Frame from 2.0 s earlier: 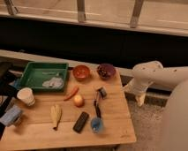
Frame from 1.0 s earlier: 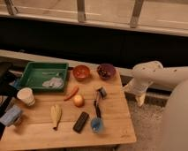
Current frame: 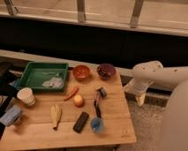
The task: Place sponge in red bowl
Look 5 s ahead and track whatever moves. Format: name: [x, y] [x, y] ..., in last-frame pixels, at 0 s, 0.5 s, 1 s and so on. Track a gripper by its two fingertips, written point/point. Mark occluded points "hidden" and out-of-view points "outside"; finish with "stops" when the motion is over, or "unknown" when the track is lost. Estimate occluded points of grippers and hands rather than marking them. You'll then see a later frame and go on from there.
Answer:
robot's right gripper: [125, 89]/[141, 104] [119, 88]/[137, 100] [110, 88]/[129, 98] [103, 91]/[123, 100] [103, 91]/[123, 100] [95, 92]/[115, 99] [86, 94]/[106, 99] [75, 98]/[96, 100] [71, 99]/[92, 101] [68, 99]/[90, 99] [51, 99]/[72, 96]

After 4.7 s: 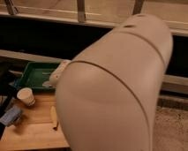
robot's right gripper: [62, 99]/[83, 98] [41, 100]/[64, 95] [19, 108]/[44, 99] [16, 110]/[41, 99] [10, 110]/[34, 100] [10, 111]/[34, 103] [12, 111]/[34, 103] [12, 110]/[33, 103] [10, 114]/[30, 107] [15, 113]/[24, 110] [20, 109]/[21, 108]

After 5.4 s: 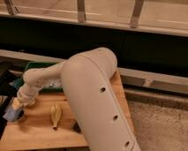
blue sponge: [14, 112] [26, 103] [38, 95] [48, 87] [55, 83] [62, 78] [73, 70] [74, 69] [79, 66] [80, 64] [77, 63]
robot's right gripper: [20, 106]/[21, 105] [27, 100]/[28, 100] [39, 91]/[40, 91] [54, 85]/[55, 85] [55, 85]/[56, 85] [70, 76]/[71, 76] [80, 68]/[81, 69] [80, 68]/[81, 69] [84, 65]/[85, 66] [83, 61]/[89, 65] [78, 58]/[90, 66]

